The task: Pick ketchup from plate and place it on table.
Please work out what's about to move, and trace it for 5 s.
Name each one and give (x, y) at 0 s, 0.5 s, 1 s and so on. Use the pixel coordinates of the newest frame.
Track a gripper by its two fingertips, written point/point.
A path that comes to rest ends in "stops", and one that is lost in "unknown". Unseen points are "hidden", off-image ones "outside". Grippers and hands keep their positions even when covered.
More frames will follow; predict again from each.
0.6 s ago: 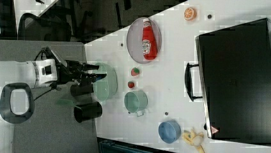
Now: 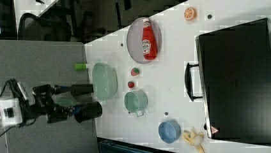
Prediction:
red ketchup bottle: (149, 41) (149, 41) (149, 41) (149, 41) (149, 41) (149, 40) (148, 38) (141, 39) (129, 42) (102, 45) (109, 58)
black two-finger gripper: (75, 88)/(80, 109) (108, 77)/(117, 90) (130, 67)/(142, 74) (138, 57)/(149, 64) (145, 48)/(155, 53) (149, 43)/(158, 47) (149, 41)/(157, 44) (143, 43)/(150, 46) (132, 46)/(139, 50) (108, 53)/(115, 55) (114, 67)/(121, 69)

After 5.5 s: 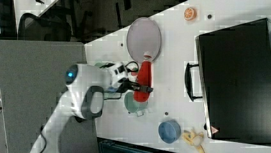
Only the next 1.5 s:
red ketchup bottle: (144, 79) (151, 79) (159, 80) (167, 80)
black two-finger gripper: (144, 87)/(153, 90) (144, 85)/(154, 89) (144, 83)/(156, 88) (144, 81)/(157, 87)

